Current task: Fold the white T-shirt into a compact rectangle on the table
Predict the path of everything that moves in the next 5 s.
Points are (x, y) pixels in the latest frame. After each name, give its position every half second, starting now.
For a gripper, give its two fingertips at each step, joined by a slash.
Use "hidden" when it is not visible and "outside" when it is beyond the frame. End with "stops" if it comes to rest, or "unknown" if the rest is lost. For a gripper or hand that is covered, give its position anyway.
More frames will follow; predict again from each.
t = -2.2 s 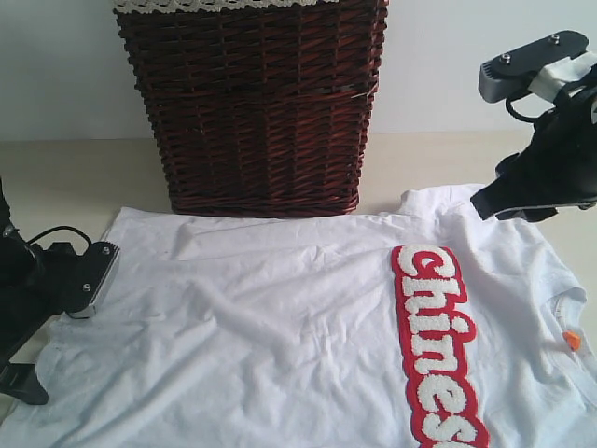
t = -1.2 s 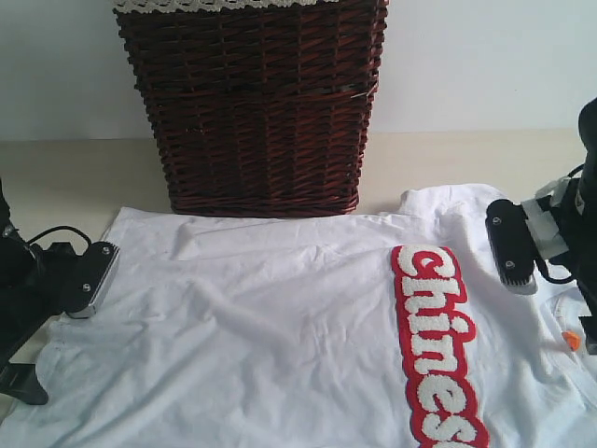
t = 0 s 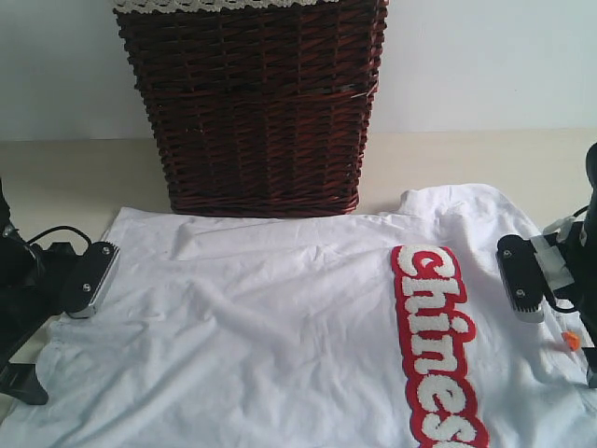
robot's right gripper: (595, 383)/(563, 299) (591, 397)/(559, 315) (595, 399)/(563, 317) outside/(567, 318) outside/(578, 320) (585, 349)/(583, 342) (572, 339)/(570, 332) (572, 339)/(570, 332) (568, 339)/(567, 332) (563, 338)/(561, 331) (563, 338)/(561, 331)

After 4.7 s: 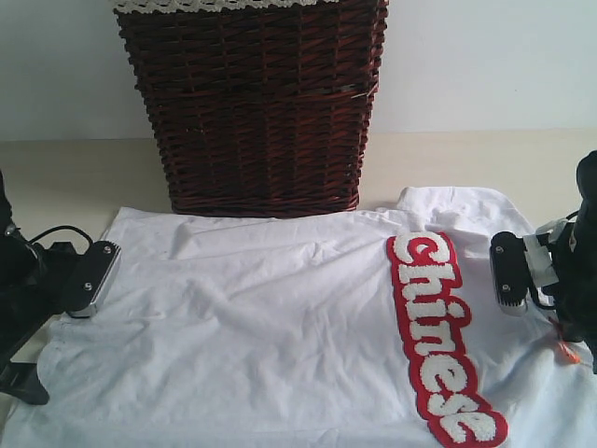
white T-shirt with red lettering: (322, 331) (318, 327) (316, 294) (315, 234) (316, 180) (265, 320) (289, 296) (307, 288) (312, 293) (312, 293) (316, 308)
robot's left gripper: (83, 328)/(42, 410) (69, 357)/(65, 366) (53, 222)/(54, 232) outside outside outside outside outside (41, 234)/(43, 235) (80, 279)/(81, 280) (90, 286)/(91, 287)
robot's right gripper: (563, 338)/(561, 331) (563, 337)/(561, 331) (575, 258)/(575, 251) outside outside outside (547, 192)/(551, 185) (507, 166)/(543, 124) (525, 180)/(529, 177) (487, 166)/(487, 166) (478, 158)/(478, 158)

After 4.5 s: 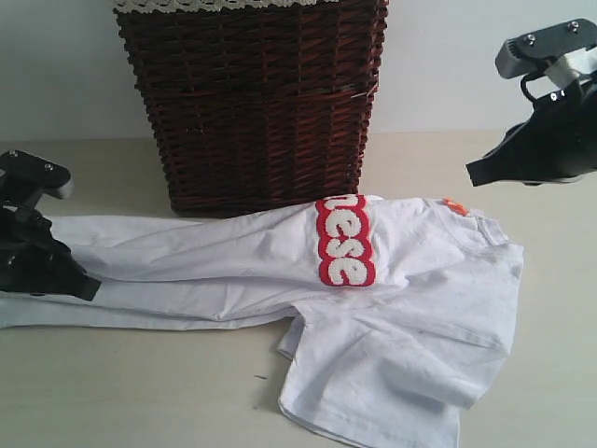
white T-shirt with red lettering: (312, 293) (316, 308) (320, 323) (313, 332) (298, 337) (285, 343) (285, 343) (285, 343) (285, 343) (267, 337) (256, 334)
robot's left gripper: (80, 279)/(81, 280) (90, 286)/(91, 287) (89, 356)/(90, 356) outside outside outside outside outside outside outside outside
robot's right gripper: (487, 166)/(487, 166) (478, 158)/(478, 158) (472, 171)/(472, 171) (470, 176)/(470, 176) (470, 176)/(470, 176) (470, 176)/(470, 176) (471, 172)/(472, 172) (469, 167)/(469, 167) stops

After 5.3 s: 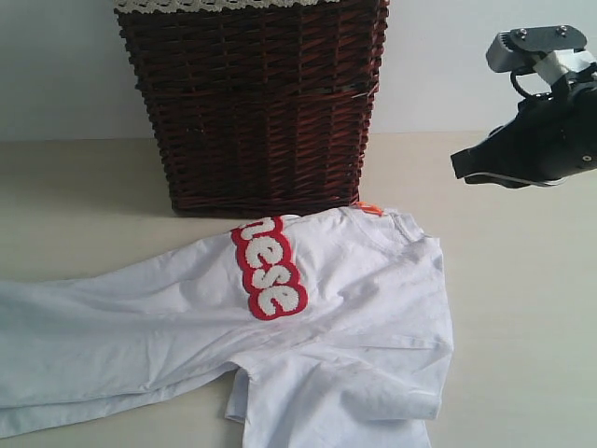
white T-shirt with red lettering: (250, 332) (246, 342) (242, 351) (242, 359) (245, 358) (244, 357) (245, 358) (246, 359) (247, 359) (247, 359) (253, 347)
robot's left gripper: outside (313, 367)/(329, 397) outside (341, 441)/(342, 444) outside outside outside outside outside (159, 318)/(160, 318) (129, 323)/(130, 324)
robot's right gripper: (466, 174)/(466, 174) (452, 158)/(452, 158) (451, 161)/(451, 161) (451, 161)/(451, 161) (445, 160)/(457, 159) (445, 161)/(457, 160) (445, 160)/(457, 159) (445, 161)/(457, 160) (445, 161)/(457, 160) (438, 206)/(438, 206) (422, 228)/(422, 228)

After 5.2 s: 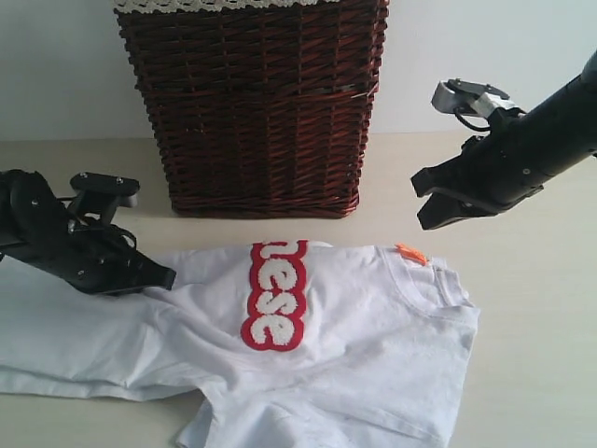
white T-shirt with red lettering: (257, 339) (257, 331) (263, 326) (266, 325) (264, 324) stops
robot's left gripper: (139, 293)/(139, 293) (142, 287)/(143, 287) (90, 267)/(91, 267) (40, 346)/(41, 346) (18, 334)/(19, 334) (6, 238)/(7, 238) outside outside outside outside outside
robot's right gripper: (423, 222)/(423, 222) (412, 262)/(412, 262) (424, 289)/(424, 289) (434, 282)/(435, 282) (437, 271)/(437, 271) (419, 216)/(439, 212) (372, 307)/(393, 278) outside/(393, 446) outside outside (357, 399)/(357, 396)

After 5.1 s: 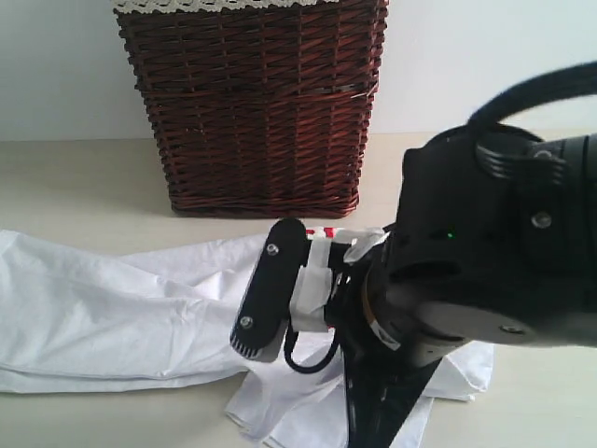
robot's right gripper: (367, 354)/(368, 352) (350, 267)/(360, 251) (330, 243)/(352, 214) (331, 306)/(331, 306) (346, 272)/(347, 272) (315, 228)/(315, 228) (351, 308)/(352, 308) (332, 258)/(332, 257) (290, 252)/(291, 252) (315, 269)/(315, 269) (327, 265)/(327, 264)

